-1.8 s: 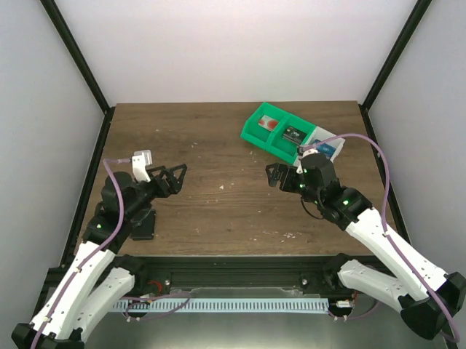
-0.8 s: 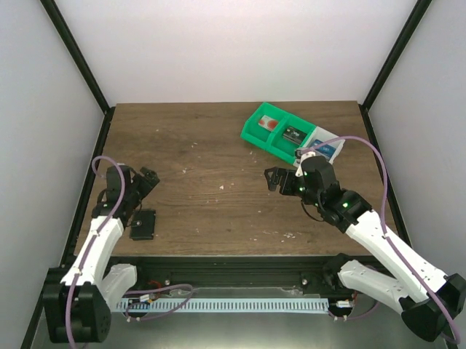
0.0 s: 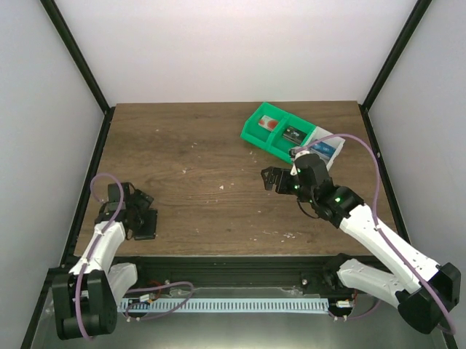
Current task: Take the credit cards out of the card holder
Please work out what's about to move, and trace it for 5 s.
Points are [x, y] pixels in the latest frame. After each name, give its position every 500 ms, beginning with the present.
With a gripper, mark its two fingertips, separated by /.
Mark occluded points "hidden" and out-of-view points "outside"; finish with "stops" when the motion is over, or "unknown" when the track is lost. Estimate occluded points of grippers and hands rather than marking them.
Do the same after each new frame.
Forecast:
black card holder: [146, 225] [173, 220] [196, 222] [197, 222] [199, 222] [201, 222] [209, 217] [217, 213] stops
left gripper: [143, 196]/[153, 204] [172, 198]/[171, 216] [197, 203]/[192, 219] [192, 208]/[189, 220] [194, 213]/[191, 222] [196, 218]/[193, 224] [202, 211]/[199, 218] [211, 209]/[209, 215] [215, 210]/[214, 216] stops
right gripper: [262, 172]/[267, 189] [259, 174]/[265, 190] [244, 192]/[256, 203] [218, 213]/[226, 218] [213, 215]/[218, 220] [209, 216]/[212, 222] [217, 211]/[218, 217] [223, 208]/[223, 213] stops

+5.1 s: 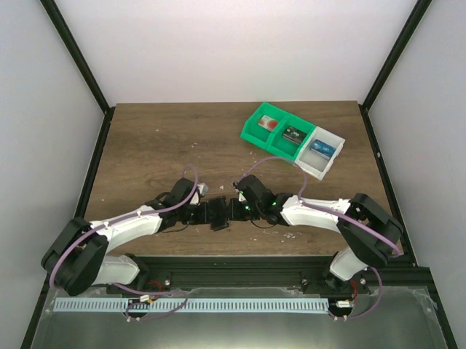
black card holder: [219, 214] [221, 214] [220, 213] [223, 215] [227, 216] [229, 215] [230, 214] [232, 214] stops
right gripper: [224, 208]/[224, 214] [226, 209]/[226, 214] [225, 209]/[225, 214] [229, 211]/[229, 216] [233, 211]/[233, 216] [232, 210]/[232, 215] [232, 210]/[232, 215] [235, 209]/[236, 214] [245, 213]/[246, 216] stops

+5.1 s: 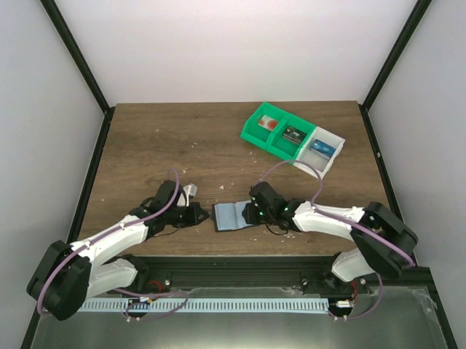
left gripper: [210, 214]/[210, 216] [212, 209]/[210, 215] [217, 210]/[215, 216] [219, 213]/[218, 216] [220, 211]/[220, 214] [224, 208]/[223, 211] [223, 211]/[223, 213] [222, 213]/[222, 216] [221, 220]/[221, 222] stops
right gripper: [242, 212]/[245, 217] [247, 216]/[249, 220] [248, 217]/[250, 220] [244, 215]/[247, 220] [238, 212]/[243, 219] [238, 217]/[240, 221] [236, 218]/[238, 221] [235, 219]/[238, 223] [225, 221]/[234, 228] [222, 224]/[231, 231] [229, 224]/[235, 230]

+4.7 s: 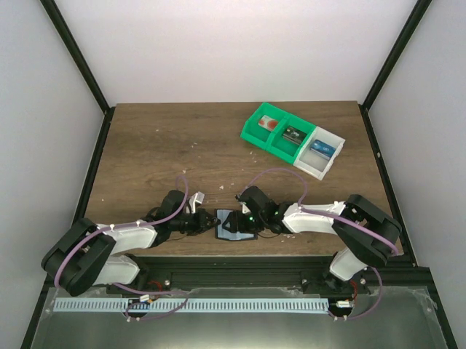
right gripper: [223, 226]/[231, 231] [235, 223]/[240, 229] [234, 222]/[239, 229] [224, 222]/[232, 230] [221, 225]/[230, 231] [221, 227]/[230, 232] [227, 225]/[233, 231] [234, 221]/[240, 229] [225, 218]/[235, 227] [223, 224]/[233, 232] [224, 226]/[233, 233]

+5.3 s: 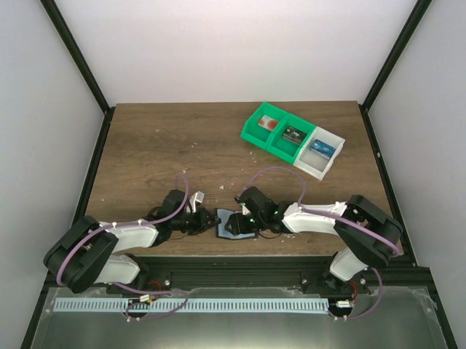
right gripper: [225, 227]/[234, 234] [231, 225]/[237, 233] [224, 226]/[233, 234] [224, 228]/[232, 234] [229, 224]/[236, 232] [236, 219]/[241, 228] [224, 217]/[234, 227] [222, 226]/[231, 233] [227, 227]/[234, 234] [233, 224]/[238, 232] [226, 224]/[233, 232]

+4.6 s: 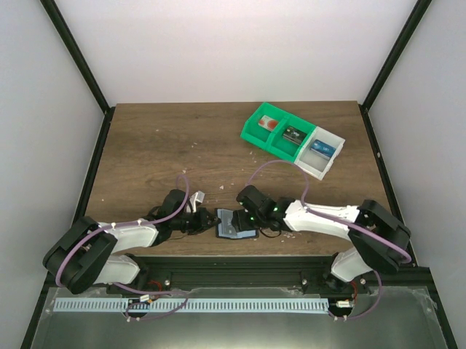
left gripper: [221, 220]/[221, 222] [221, 220]/[221, 222] [221, 220]/[221, 222] [221, 220]/[221, 222] [221, 220]/[221, 222] [220, 220]/[220, 222] [219, 212]/[215, 218] [222, 209]/[214, 217] [225, 212]/[216, 219] [228, 212]/[219, 219] [232, 213]/[222, 219]
right gripper: [232, 222]/[237, 231] [224, 225]/[231, 233] [221, 227]/[229, 233] [223, 227]/[231, 233] [225, 227]/[232, 234] [229, 228]/[235, 235] [231, 228]/[236, 235] [231, 228]/[235, 236] [231, 228]/[235, 236] [234, 225]/[239, 234] [239, 220]/[245, 231]

